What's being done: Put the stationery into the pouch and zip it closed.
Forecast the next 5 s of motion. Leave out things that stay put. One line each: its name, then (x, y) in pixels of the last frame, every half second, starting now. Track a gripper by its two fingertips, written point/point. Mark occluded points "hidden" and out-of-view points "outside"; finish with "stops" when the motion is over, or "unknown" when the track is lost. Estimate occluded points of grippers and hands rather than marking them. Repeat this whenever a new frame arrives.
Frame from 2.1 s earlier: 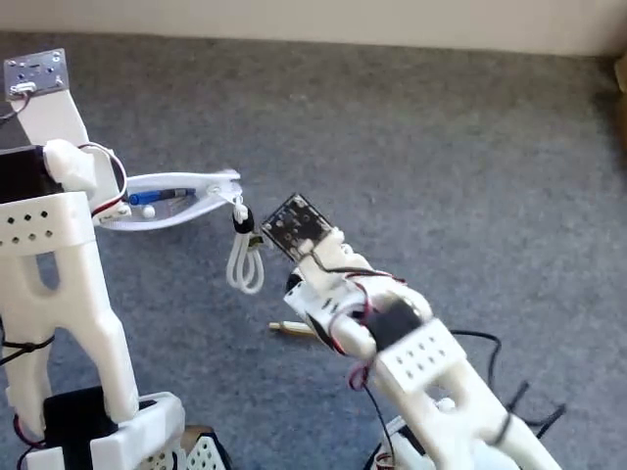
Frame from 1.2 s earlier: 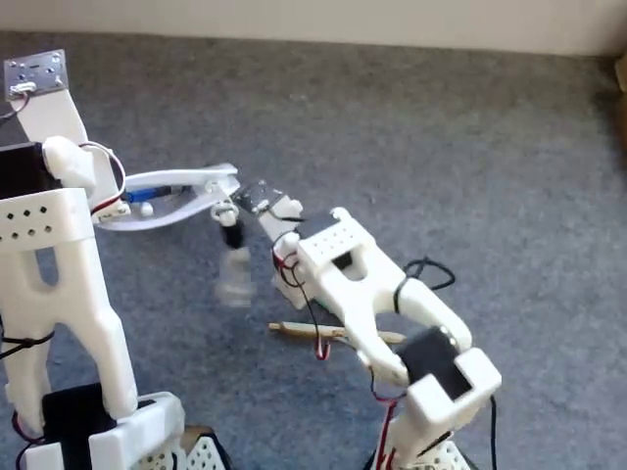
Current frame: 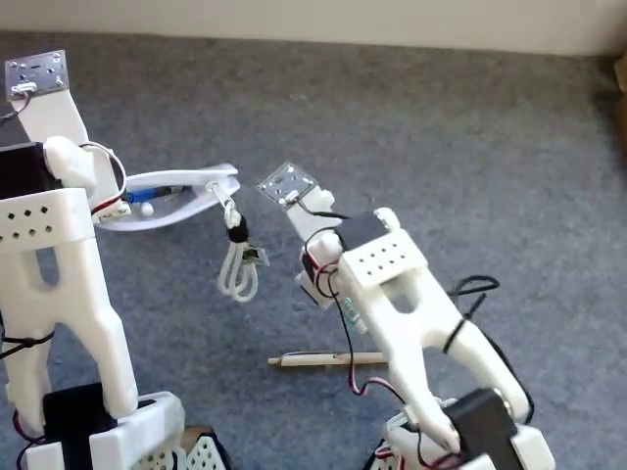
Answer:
green and white glue stick: (343, 302) (312, 251) (276, 204) (233, 179) (190, 183) (164, 190) (165, 201) (165, 204) (164, 204) (164, 204) hidden
coiled white cable zipper pull: (238, 253) (233, 247) (228, 245) (225, 247) hidden hidden hidden hidden hidden hidden hidden
right gripper: (327, 302)/(347, 288) (294, 253)/(317, 239) (256, 205)/(285, 192) (211, 178)/(244, 165) (165, 181)/(195, 162) (141, 183)/(171, 156) (149, 182)/(184, 145) (155, 191)/(185, 158) (161, 205)/(178, 187) (180, 219)/(189, 210) (220, 232)/(229, 224)

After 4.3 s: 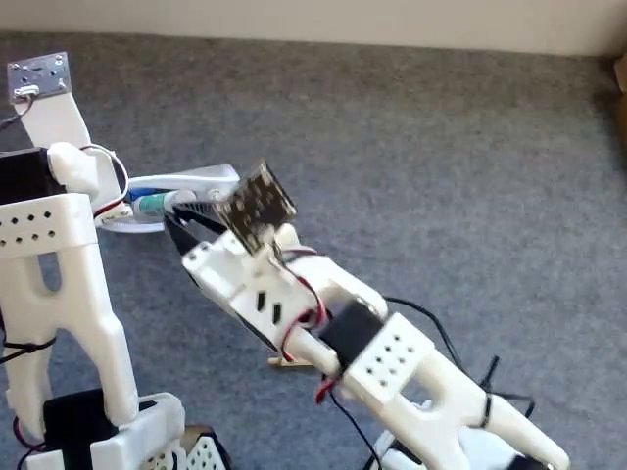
translucent zipper pouch: (166, 200) (171, 197) (176, 194) (169, 196) (156, 197) (149, 197) stops
cream pen with gold tip: (339, 358) (339, 358) (339, 358) (339, 358) (339, 358) hidden hidden hidden (328, 364) (309, 333) (275, 258)
blue and black pen: (159, 191) (162, 189) (165, 187) (157, 189) (144, 190) (137, 190) stops
pastel blue and pink pen: hidden hidden (143, 205) (138, 205) (129, 206) (125, 205) stops
coiled white cable zipper pull: hidden hidden (233, 243) (244, 235) (226, 241) (217, 241) stops
left gripper: (103, 202)/(105, 208) (110, 200)/(112, 206) (117, 198)/(119, 204) (108, 199)/(110, 205) (92, 201)/(94, 207) (85, 202)/(87, 208) stops
right gripper: (165, 213)/(173, 205) (204, 227)/(213, 218) (244, 240)/(253, 232) (301, 258)/(314, 250) (318, 306)/(336, 289) (307, 341)/(327, 317) (294, 367)/(313, 337) (293, 366)/(299, 354) (293, 347)/(300, 338) (281, 297)/(293, 290) (260, 220)/(278, 215)

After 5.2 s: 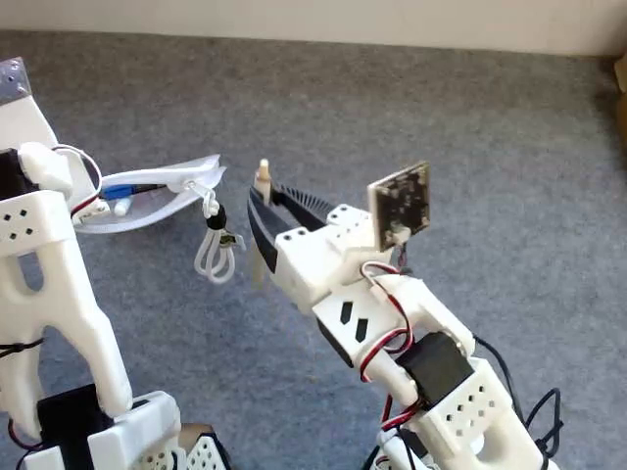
cream pen with gold tip: (261, 223) (220, 185) (180, 146) (152, 164) (149, 178) (150, 189) (148, 193) (146, 195) stops
coiled white cable zipper pull: (216, 241) (216, 240) (216, 239) hidden hidden (225, 198) (221, 213) (216, 231) (211, 241) (215, 237) (226, 240)
right gripper: (252, 188)/(271, 184) (218, 150)/(241, 145) (183, 113)/(210, 106) (134, 151)/(156, 138) (119, 173)/(134, 157) (114, 186)/(154, 134) (145, 200)/(189, 148) (184, 215)/(227, 171) (205, 216)/(241, 184) (207, 206)/(230, 194) (213, 214)/(234, 202)

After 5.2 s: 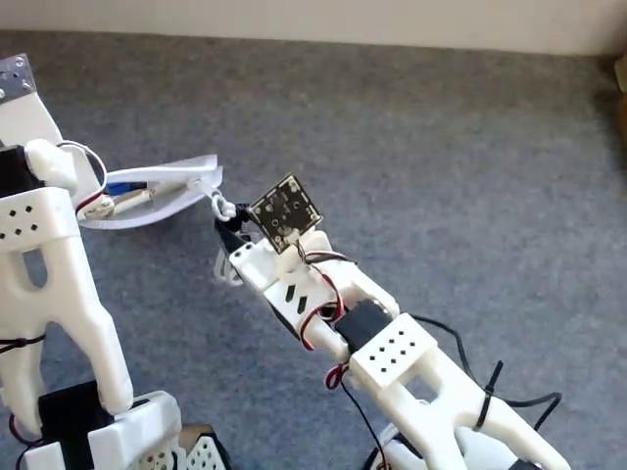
translucent zipper pouch: (151, 192) (157, 193) (205, 201) (264, 211) (300, 219) (314, 209) (328, 199) stops
cream pen with gold tip: (144, 197) (146, 195) hidden hidden hidden hidden (292, 201) hidden hidden hidden hidden
blue and black pen: (135, 186) (137, 186) hidden hidden hidden hidden (305, 192) hidden hidden hidden hidden
coiled white cable zipper pull: (230, 242) (242, 261) (249, 287) (255, 315) (273, 309) (296, 293) (320, 276) (324, 273) stops
left gripper: (88, 197)/(90, 203) (91, 191)/(94, 197) (152, 179)/(183, 200) (227, 165)/(293, 205) (239, 170)/(311, 224) (227, 180)/(298, 245) (215, 190)/(284, 265) (238, 214)/(292, 297) (277, 203)/(315, 290) (282, 192)/(317, 270) (291, 199)/(317, 251)
right gripper: (217, 219)/(238, 205) (226, 243)/(242, 232) (234, 272)/(249, 260) (241, 303)/(257, 288) (258, 297)/(275, 281) (282, 278)/(300, 263) (305, 258)/(324, 245) (312, 254)/(331, 240) stops

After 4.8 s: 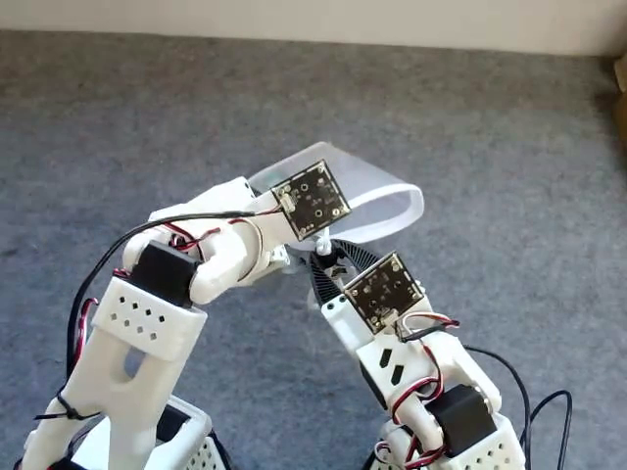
translucent zipper pouch: (331, 197) (331, 197) (331, 187) (330, 184) (321, 189) (313, 193) (310, 192) (307, 192) (307, 193) (310, 198) (312, 199)
green and white glue stick: (280, 184) (282, 188) (288, 190) (289, 191) (276, 203) (265, 211) (261, 211) (259, 211) (259, 212) stops
pastel blue and pink pen: (319, 179) (319, 179) (317, 170) (315, 171) (306, 178) (299, 184) (296, 184) (293, 185) (293, 186) stops
coiled white cable zipper pull: (324, 273) (327, 273) (334, 264) (351, 238) (328, 249) (306, 266) (301, 268) (310, 271) (329, 271) (355, 258) (365, 246)
left gripper: (281, 190)/(317, 266) (307, 213)/(315, 227) (313, 218)/(318, 225) (313, 218)/(318, 225) (296, 227)/(301, 234) (282, 233)/(287, 240) (278, 233)/(283, 240) (274, 233)/(279, 240) (275, 234)/(280, 241) (279, 238)/(284, 245) (280, 239)/(285, 246)
right gripper: (312, 254)/(331, 240) (311, 252)/(332, 238) (321, 243)/(343, 231) (342, 216)/(360, 204) (366, 191)/(379, 186) (357, 204)/(371, 196) (322, 240)/(347, 221) (295, 263)/(328, 236) (302, 252)/(324, 235) (329, 235)/(345, 223) (341, 217)/(357, 209)

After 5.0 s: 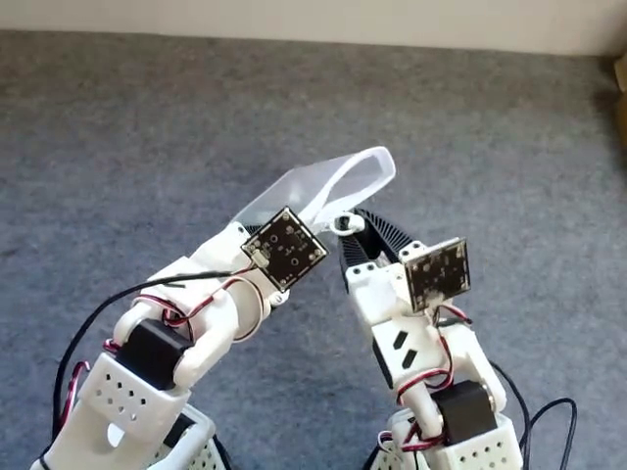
translucent zipper pouch: (312, 199) (300, 203) (286, 224) (278, 237) (275, 245) (263, 217) (199, 184) (235, 227) (259, 261) stops
green and white glue stick: (261, 216) (255, 227) (243, 246) (236, 257) (233, 261) hidden hidden (180, 252) (214, 272) stops
cream pen with gold tip: hidden hidden hidden hidden hidden hidden hidden (196, 267) (244, 285) stops
blue and black pen: hidden hidden hidden hidden hidden hidden hidden (208, 227) (257, 258) stops
pastel blue and pink pen: (297, 189) (281, 196) (271, 214) (265, 223) (263, 227) hidden hidden (212, 212) (247, 235) stops
coiled white cable zipper pull: (365, 246) (375, 226) (392, 221) (404, 218) (412, 216) (387, 233) (269, 168) (338, 189) (324, 207) stops
left gripper: (280, 239)/(285, 246) (271, 233)/(277, 239) (264, 254)/(270, 259) (254, 268)/(260, 272) (242, 276)/(249, 280) (213, 245)/(221, 249) (177, 217)/(186, 222) (256, 235)/(264, 241) (253, 221)/(305, 258) (215, 212)/(223, 217) (198, 244)/(206, 247)
right gripper: (341, 217)/(357, 209) (350, 201)/(366, 190) (368, 196)/(385, 186) (381, 193)/(398, 184) (391, 192)/(409, 183) (377, 238)/(428, 224) (386, 232)/(457, 217) (401, 234)/(469, 226) (399, 237)/(465, 232) (398, 242)/(409, 240) (390, 292)/(402, 290)

